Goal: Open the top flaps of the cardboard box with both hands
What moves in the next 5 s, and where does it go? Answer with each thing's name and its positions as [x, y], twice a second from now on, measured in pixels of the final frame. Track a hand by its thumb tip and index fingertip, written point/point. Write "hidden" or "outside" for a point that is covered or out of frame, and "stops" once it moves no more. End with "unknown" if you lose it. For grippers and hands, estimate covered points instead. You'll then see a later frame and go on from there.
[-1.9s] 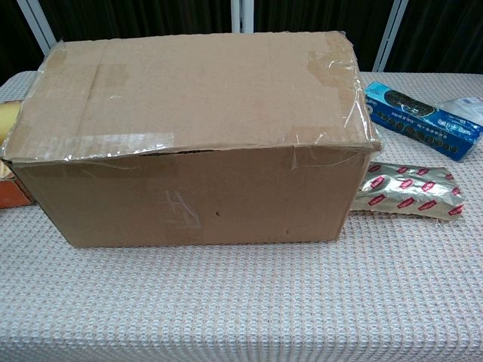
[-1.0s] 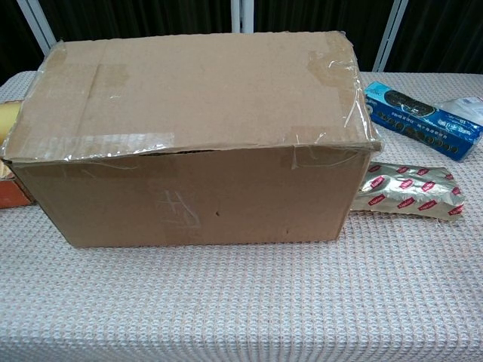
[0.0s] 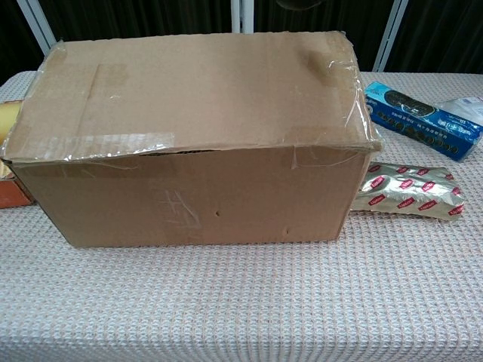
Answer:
brown cardboard box: [196, 139] [196, 138] [196, 133] [193, 122] [198, 121] [205, 140] [200, 165] [198, 175] [198, 175] [198, 175] [198, 169]
left robot hand: outside outside outside outside outside outside outside outside [185, 121]/[174, 41] [188, 119]/[176, 30] [181, 73]/[173, 8]
right robot hand: [281, 2]/[264, 0] [287, 28]/[267, 23] [292, 27]/[278, 23] outside outside outside outside outside outside outside outside

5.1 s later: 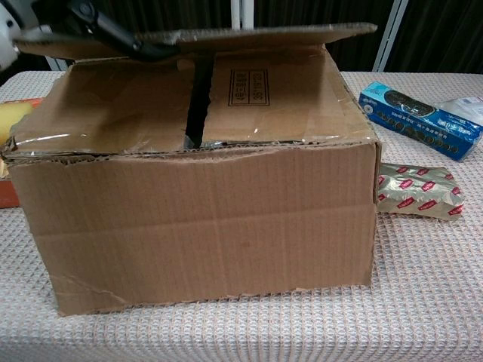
brown cardboard box: [198, 166] [198, 157] [198, 173] [198, 173] [198, 173] [198, 173] [198, 173] [222, 173] [224, 170] [227, 168] [231, 165]
white snack bag: [220, 146] [220, 146] [220, 146] [220, 146] [220, 146] [220, 146] [220, 146] [251, 143] stops
right robot hand: outside outside outside outside outside [239, 47]/[202, 87] [225, 71]/[198, 117] [242, 51]/[231, 93] [265, 2]/[254, 50] outside outside

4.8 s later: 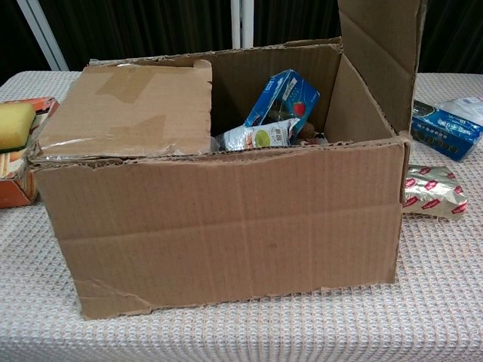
brown cardboard box: [229, 166] [234, 164] [237, 163] [230, 171] [228, 173] [228, 173] [228, 173] [228, 173] [220, 172] [201, 171] [190, 169]
white snack bag: [251, 143] [251, 143] [251, 143] [251, 143] [251, 143] [251, 143] [251, 143] [248, 144] [226, 138] [204, 138] [195, 139]
left robot hand: outside outside outside outside outside outside [329, 104]/[339, 82] [291, 118]/[289, 127] [235, 119]/[233, 122] [189, 101]/[194, 101] outside

